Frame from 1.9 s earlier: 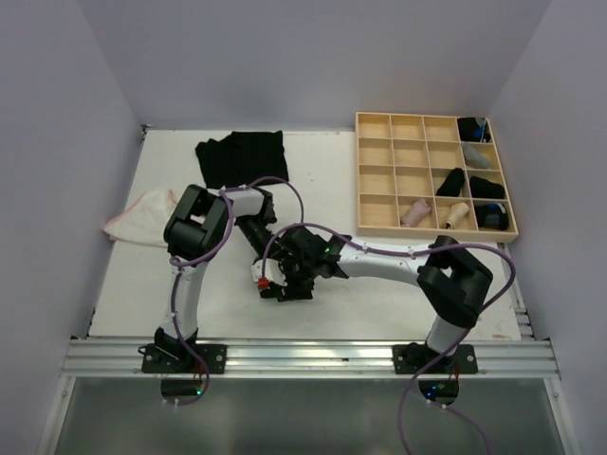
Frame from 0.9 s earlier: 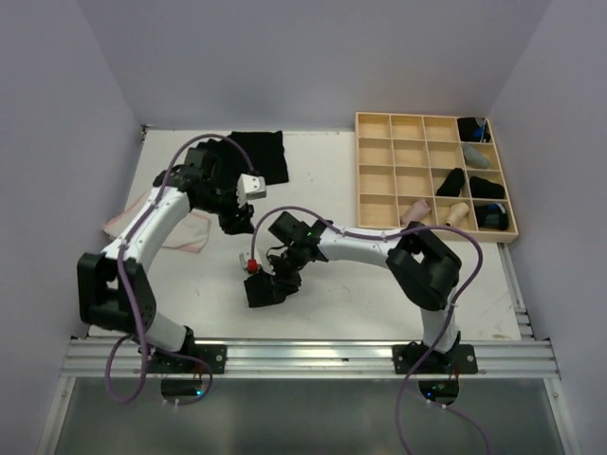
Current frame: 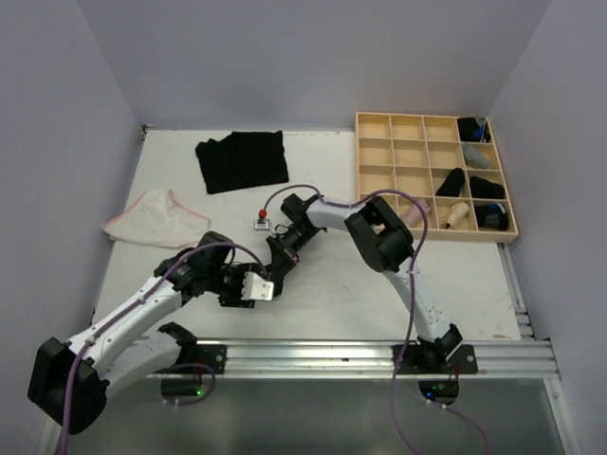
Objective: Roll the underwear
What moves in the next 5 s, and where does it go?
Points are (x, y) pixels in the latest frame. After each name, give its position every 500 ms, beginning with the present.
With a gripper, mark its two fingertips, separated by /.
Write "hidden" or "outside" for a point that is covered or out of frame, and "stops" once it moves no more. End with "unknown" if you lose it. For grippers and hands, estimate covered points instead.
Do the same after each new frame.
rolled black underwear: (265, 283) (264, 283) (268, 283) (279, 283) hidden hidden hidden hidden hidden hidden (267, 283)
robot's left gripper: (254, 280)/(251, 300) (264, 277)/(261, 295) (269, 285)/(269, 287) (278, 288)/(277, 291) (279, 283)/(280, 284) (274, 287)/(275, 287) (270, 288)/(271, 288) (268, 287)/(269, 287) (270, 286)/(270, 286) (266, 285)/(267, 284) (266, 279)/(270, 281)
robot's right gripper: (271, 285)/(272, 285) (272, 283)/(273, 284) (277, 272)/(281, 272) (310, 196)/(313, 189) (315, 254)/(315, 244) (288, 301)/(283, 278) (274, 296)/(270, 277) (271, 295)/(270, 285) (276, 303)/(272, 281) (271, 292)/(269, 282) (273, 284)/(272, 283)

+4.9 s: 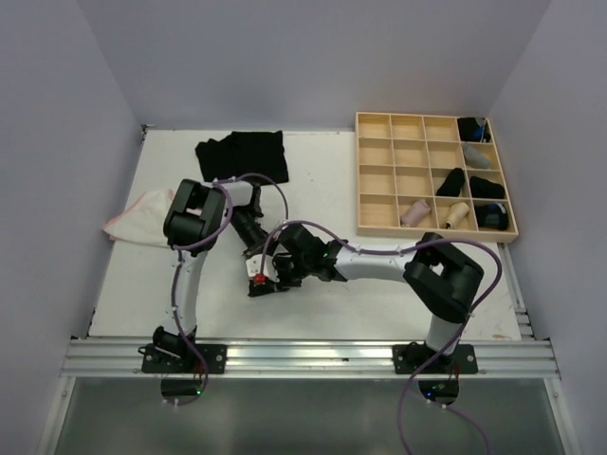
rolled black underwear: (267, 283) (267, 282) (264, 284) (266, 285) (275, 286) (287, 279) hidden hidden (389, 166) (411, 176) (412, 180)
robot's left gripper: (266, 282)/(269, 282) (257, 244)/(261, 266) (246, 235)/(253, 260) (264, 264)/(264, 279) (270, 272)/(270, 278) (271, 272)/(271, 278) (260, 262)/(262, 271) (223, 179)/(241, 205) (214, 148)/(241, 166) (209, 153)/(238, 167) (206, 159)/(236, 174)
robot's right gripper: (272, 285)/(272, 284) (273, 282)/(273, 280) (269, 286)/(269, 285) (272, 285)/(272, 283) (281, 288)/(278, 275) (294, 288)/(289, 266) (285, 275)/(283, 268) (312, 250)/(313, 241) (396, 168)/(403, 165) (407, 174)/(414, 175) (410, 184)/(417, 187)

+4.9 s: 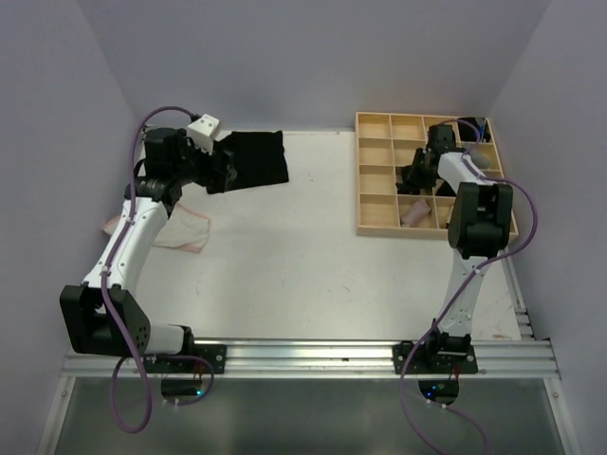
black boxer shorts: (244, 161) (244, 161) (244, 161) (244, 161) (244, 161) (244, 161) (244, 161) (244, 178) (247, 220) (251, 239) (249, 242)
white underwear with pink trim: (158, 223) (158, 223) (158, 223) (158, 223) (158, 223) (158, 223) (158, 223) (158, 225) (156, 232) (155, 237) (155, 237)
robot's left gripper: (206, 159)/(235, 173) (207, 163)/(236, 177) (203, 163)/(233, 177) (203, 168)/(233, 182) (203, 169)/(233, 182) (197, 169)/(226, 181) (198, 170)/(218, 178) (221, 190)/(227, 193) (231, 246)/(234, 252) (218, 231)/(229, 245) (211, 247)/(225, 258)
robot's right gripper: (409, 184)/(416, 187) (411, 183)/(418, 186) (411, 183)/(418, 187) (406, 184)/(424, 193) (409, 169)/(435, 181) (378, 164)/(409, 157) (357, 198)/(380, 186) (354, 200)/(373, 192) (333, 207)/(344, 201) (285, 231)/(293, 225) (274, 252)/(282, 246)

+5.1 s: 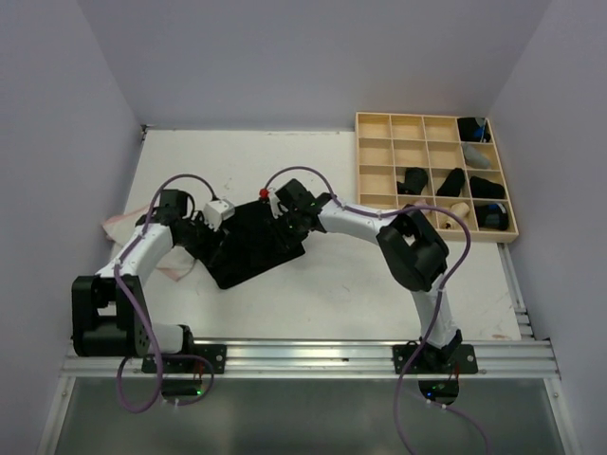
black boxer shorts: (249, 243) (268, 233) (267, 234) (273, 232) (280, 229) (284, 228) (285, 226) (285, 227) (285, 228) (279, 231) (278, 232)
robot's left gripper: (211, 248)/(224, 260) (213, 241)/(226, 251) (218, 207)/(237, 223) (213, 216)/(232, 230) (220, 250)/(233, 264) (241, 233)/(248, 257) (269, 254)/(262, 278) (261, 272)/(259, 276) (261, 272)/(259, 276) (257, 276)/(255, 279) (256, 276)/(254, 280)
robot's right gripper: (278, 250)/(286, 244) (306, 240)/(316, 236) (275, 232)/(291, 223) (276, 254)/(282, 250) (294, 220)/(295, 220) (296, 241)/(308, 236) (314, 227)/(327, 218) (320, 232)/(330, 227) (313, 242)/(321, 237) (319, 239)/(319, 239) (308, 238)/(317, 232)

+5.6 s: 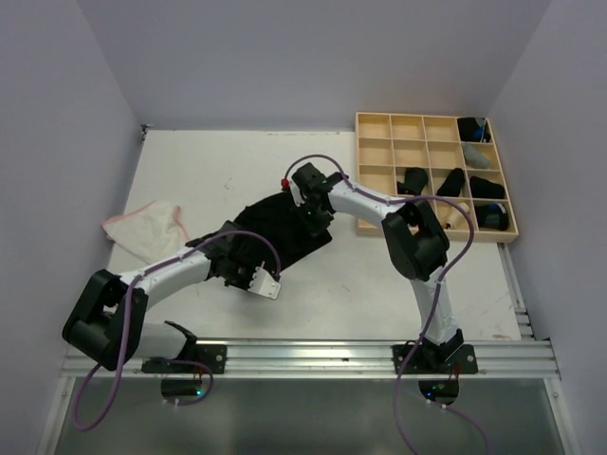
black boxer shorts: (276, 232) (275, 236) (276, 245) (260, 187) (260, 179) (276, 249) (274, 251) (271, 250) (270, 255) stops
robot's left gripper: (254, 278)/(253, 281) (246, 283)/(245, 285) (234, 283)/(233, 284) (223, 185)/(223, 185) (206, 181)/(206, 181) (227, 259)/(224, 282) (239, 243)/(240, 246) (239, 281)/(239, 284) (280, 246)/(280, 256) (258, 247)/(260, 252) (263, 274)/(264, 281)
robot's right gripper: (313, 236)/(313, 236) (331, 218)/(331, 218) (340, 251)/(340, 251) (318, 151)/(319, 151) (318, 157)/(318, 156) (335, 237)/(346, 228) (321, 240)/(322, 239) (309, 223)/(310, 222) (299, 210)/(302, 206) (303, 254)/(306, 252) (302, 234)/(304, 233)

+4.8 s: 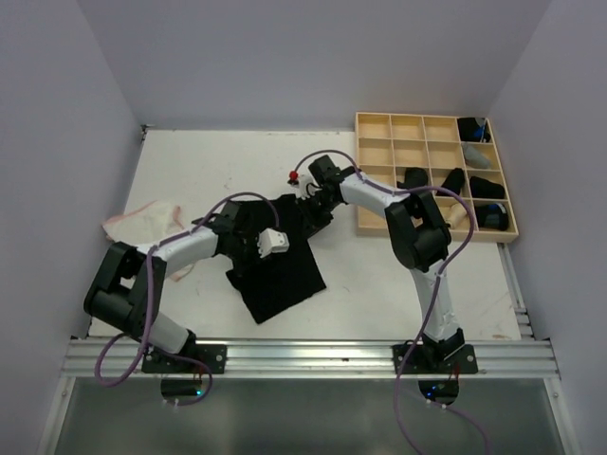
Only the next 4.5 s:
black boxer shorts: (273, 256) (271, 264) (270, 266) (270, 266) (270, 269) (277, 272) (281, 277) (281, 279) (280, 275) (279, 254)
robot's left gripper: (258, 269)/(259, 273) (247, 212)/(253, 221) (217, 210)/(225, 215) (219, 214)/(227, 219) (220, 219)/(222, 220) (225, 205)/(227, 206) (243, 207)/(249, 212) (246, 215)/(251, 220) (247, 220)/(247, 220) (236, 185)/(236, 185)
robot's right gripper: (303, 238)/(306, 237) (290, 205)/(298, 198) (277, 200)/(288, 187) (274, 205)/(281, 194) (274, 207)/(274, 206) (303, 210)/(303, 210) (306, 217)/(306, 217) (307, 217)/(307, 217) (307, 216)/(307, 216) (308, 180)/(308, 180)

